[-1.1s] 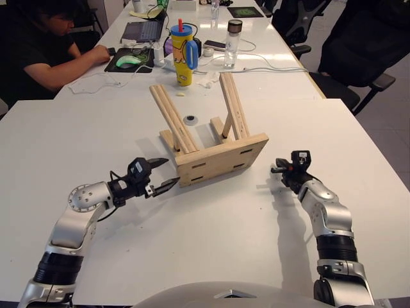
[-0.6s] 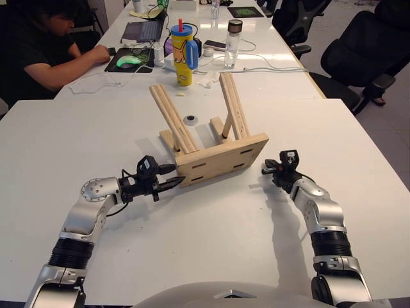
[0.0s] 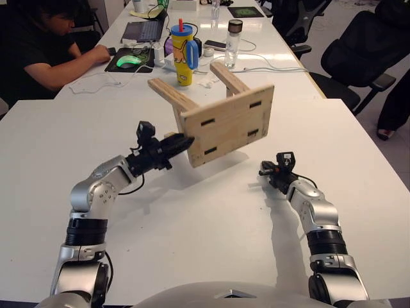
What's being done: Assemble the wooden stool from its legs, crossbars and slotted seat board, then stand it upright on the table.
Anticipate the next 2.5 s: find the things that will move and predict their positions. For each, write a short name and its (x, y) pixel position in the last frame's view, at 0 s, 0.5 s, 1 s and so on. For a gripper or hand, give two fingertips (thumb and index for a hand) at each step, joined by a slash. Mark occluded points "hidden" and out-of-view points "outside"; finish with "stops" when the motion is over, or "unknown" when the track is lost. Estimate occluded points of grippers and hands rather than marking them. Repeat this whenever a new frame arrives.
wooden stool: (216, 117) (160, 69) (86, 87) stops
smartphone: hidden hidden (350, 43) (292, 51) (281, 53) (281, 53)
left gripper: (186, 134)/(195, 138) (110, 42)/(115, 36) (61, 89)/(61, 78) (91, 102)/(93, 96) (129, 109)/(142, 105) (151, 103)/(171, 102)
right gripper: (261, 162)/(265, 161) (256, 160)/(259, 159) (250, 158)/(253, 157) (249, 159)/(252, 158) (247, 145)/(250, 144) (243, 120)/(246, 119)
human hand on the left: (105, 48)/(110, 54) (99, 47)/(104, 51) outside outside (126, 53)/(134, 56) (126, 54)/(135, 57)
human hand on the right: outside outside (346, 38)/(353, 44) (309, 57)/(311, 64) (337, 24)/(338, 33) outside

